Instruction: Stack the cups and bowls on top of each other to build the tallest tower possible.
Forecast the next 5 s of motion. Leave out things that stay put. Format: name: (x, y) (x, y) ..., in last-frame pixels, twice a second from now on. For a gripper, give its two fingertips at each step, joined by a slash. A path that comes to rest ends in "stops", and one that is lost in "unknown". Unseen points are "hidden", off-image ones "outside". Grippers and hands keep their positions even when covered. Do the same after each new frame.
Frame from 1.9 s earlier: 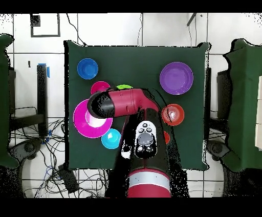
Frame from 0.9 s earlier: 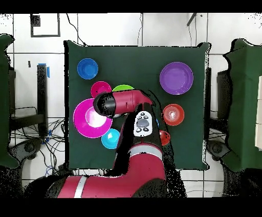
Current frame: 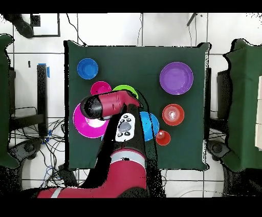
large magenta bowl: (93, 118) (93, 118) (93, 118) (93, 118) (93, 118) (93, 118) (93, 118) (93, 118) (93, 118) (92, 118) (86, 119)
gripper: (112, 103)/(120, 102) (112, 99)/(120, 98) (112, 99)/(120, 98) (113, 102)/(121, 101) (112, 111)/(120, 110) (111, 115)/(119, 114) (112, 117)/(120, 116) (116, 114)/(123, 113) (116, 116)/(124, 115) (114, 115)/(121, 114) (107, 112)/(114, 112)

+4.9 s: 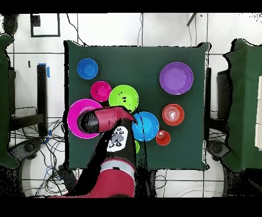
gripper: (108, 113)/(116, 112) (104, 113)/(111, 113) (103, 115)/(111, 114) (105, 114)/(113, 113) (113, 111)/(120, 111) (123, 107)/(131, 107) (121, 109)/(129, 109) (115, 107)/(123, 107) (112, 107)/(120, 107) (106, 109)/(114, 108) (102, 111)/(110, 110)

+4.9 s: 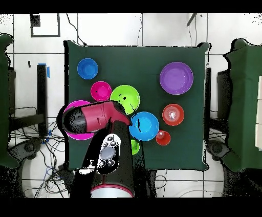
gripper: (102, 111)/(110, 110) (104, 114)/(111, 113) (102, 117)/(110, 116) (100, 116)/(108, 115) (97, 117)/(105, 115) (100, 117)/(107, 116) (102, 116)/(109, 114) (100, 113)/(107, 112) (100, 111)/(107, 110) (99, 111)/(106, 109) (95, 107)/(103, 106)

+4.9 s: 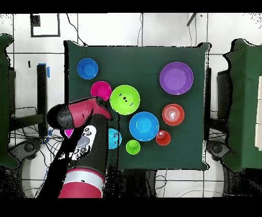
gripper: (96, 108)/(103, 106) (93, 103)/(101, 102) (91, 102)/(99, 101) (91, 102)/(99, 101) (92, 102)/(100, 101) (92, 103)/(100, 103) (93, 107)/(101, 106) (94, 106)/(103, 106) (98, 106)/(106, 106) (100, 108)/(108, 107) (99, 109)/(106, 108)

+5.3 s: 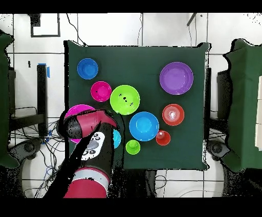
large magenta bowl: (83, 124) (84, 122) (91, 118) (93, 117) (92, 120) stops
gripper: (98, 113)/(105, 113) (101, 115)/(107, 113) (104, 114)/(111, 112) (105, 113)/(111, 112) (103, 108)/(110, 107) (101, 104)/(108, 103) (102, 102)/(109, 101) (105, 102)/(112, 102) (104, 102)/(111, 101) (102, 101)/(110, 100) (103, 100)/(110, 100)

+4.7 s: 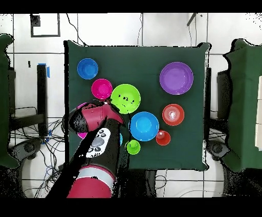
gripper: (102, 100)/(110, 99) (103, 101)/(110, 100) (103, 102)/(111, 101) (104, 105)/(112, 105) (107, 110)/(115, 110) (109, 110)/(116, 109) (110, 106)/(118, 105) (112, 103)/(119, 101) (110, 103)/(118, 101) (103, 107)/(110, 105) (105, 120)/(112, 119)

